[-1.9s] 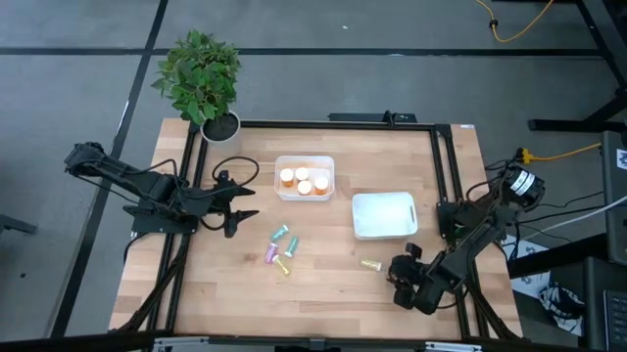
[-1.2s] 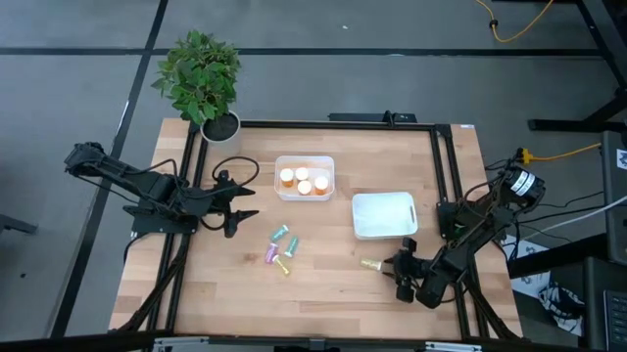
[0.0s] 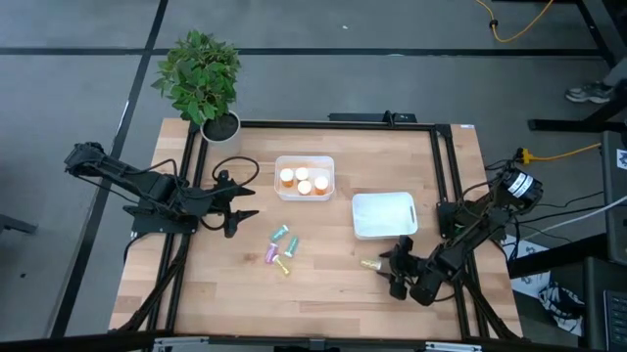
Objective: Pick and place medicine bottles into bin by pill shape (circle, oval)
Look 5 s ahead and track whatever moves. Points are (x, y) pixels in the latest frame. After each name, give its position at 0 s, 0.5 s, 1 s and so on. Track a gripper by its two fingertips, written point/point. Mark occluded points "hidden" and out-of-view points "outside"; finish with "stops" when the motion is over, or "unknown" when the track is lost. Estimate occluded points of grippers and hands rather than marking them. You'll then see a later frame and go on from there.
robot's right gripper: (376, 272)/(379, 256) (375, 271)/(378, 255) (375, 271)/(377, 258) (376, 271)/(377, 263) (381, 255)/(381, 247) (404, 227)/(405, 219) (400, 221)/(402, 214) (401, 223)/(403, 217) (402, 226)/(404, 220) stops

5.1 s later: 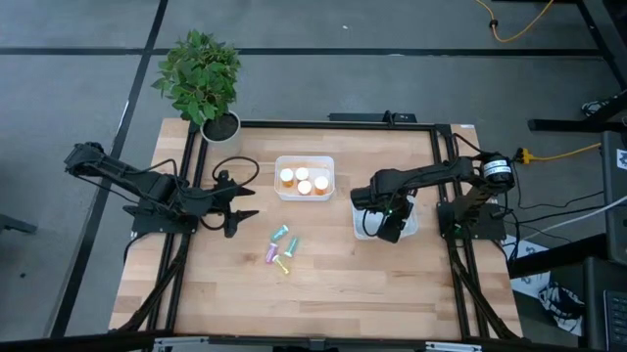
robot's right gripper: (402, 228)/(405, 221) (403, 225)/(407, 219) (399, 226)/(403, 220) (409, 230)/(413, 224) (403, 229)/(407, 224) (402, 230)/(407, 223) (401, 229)/(407, 220) (399, 230)/(404, 220) (393, 224)/(398, 215) (375, 218)/(379, 208) (376, 251)/(378, 238)

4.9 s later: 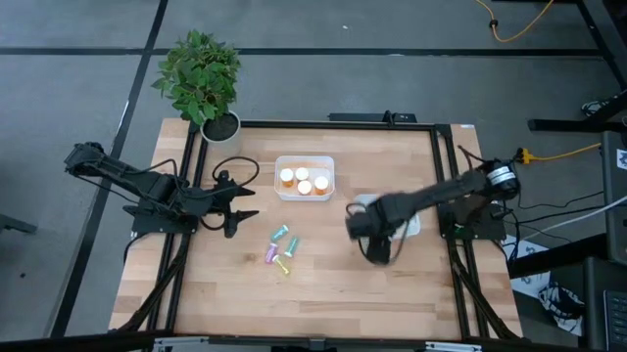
teal medicine bottle: (291, 246) (291, 246) (291, 246) (291, 246) (291, 246) (291, 246) (293, 247) (298, 247) (304, 247) hidden hidden
teal medicine bottle: (279, 233) (279, 233) (279, 233) (279, 233) (279, 233) (279, 233) (282, 232) (289, 229) (296, 227) stops
yellow medicine bottle: (281, 265) (281, 265) (281, 265) (281, 265) (281, 265) (281, 265) (284, 267) (289, 271) (295, 276) (306, 280) (319, 283)
robot's left gripper: (256, 194)/(260, 211) (256, 194)/(260, 211) (256, 194)/(260, 211) (256, 194)/(260, 211) (256, 195)/(260, 212) (264, 232)/(265, 249) (271, 238)/(272, 255) (301, 239)/(301, 256) (287, 236)/(288, 254) (290, 261)/(292, 278) (306, 250)/(308, 268)
robot's right gripper: (378, 240)/(381, 229) (363, 258)/(363, 246) (360, 253)/(361, 241) (339, 267)/(337, 254) (325, 262)/(324, 249) (355, 288)/(354, 274) stops

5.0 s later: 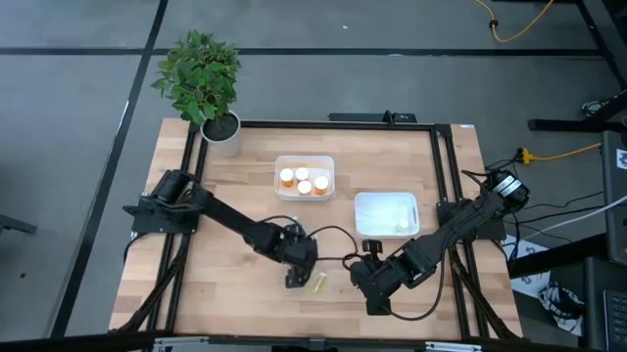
teal medicine bottle: hidden hidden (318, 255) (325, 266) (335, 269) (345, 270) stops
teal medicine bottle: (299, 226) hidden hidden (318, 244) stops
purple medicine bottle: hidden (302, 265) (302, 265) (302, 266) (316, 268) (327, 269) stops
robot's left gripper: (306, 250)/(308, 268) (284, 214)/(287, 231) (310, 228)/(310, 245) (293, 239)/(294, 257) (296, 247)/(297, 262) (305, 240)/(306, 255) (261, 234)/(263, 249) (241, 232)/(242, 248) (253, 212)/(259, 229) stops

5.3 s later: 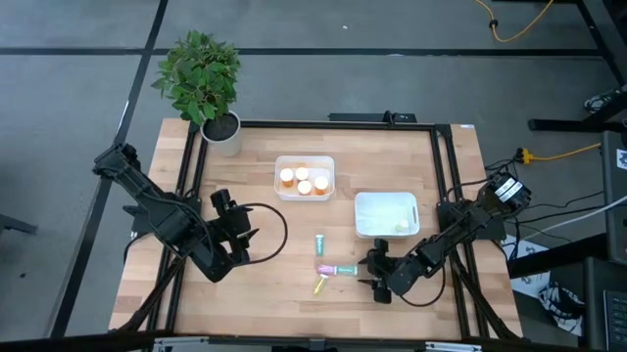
teal medicine bottle: (347, 270) (347, 270) (347, 270) (347, 270) (346, 269) (352, 261) (379, 221) hidden hidden hidden hidden
robot's right gripper: (358, 280)/(358, 263) (354, 279)/(354, 262) (351, 282)/(350, 265) (352, 278)/(352, 266) (351, 274)/(351, 265) (356, 268)/(356, 259) (384, 230)/(387, 222) (390, 228)/(394, 221) (386, 229)/(390, 222) (391, 231)/(393, 223) (392, 230)/(394, 222)

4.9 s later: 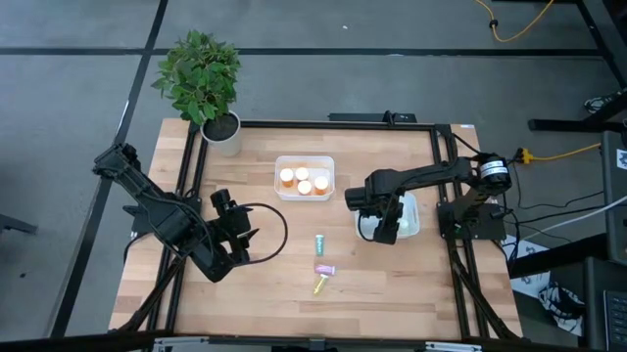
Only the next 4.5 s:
robot's right gripper: (393, 230)/(395, 223) (391, 228)/(392, 221) (391, 228)/(392, 221) (393, 229)/(394, 221) (392, 230)/(393, 221) (394, 229)/(396, 220) (397, 229)/(399, 220) (396, 225)/(398, 216) (388, 239)/(391, 229) (338, 262)/(339, 251)

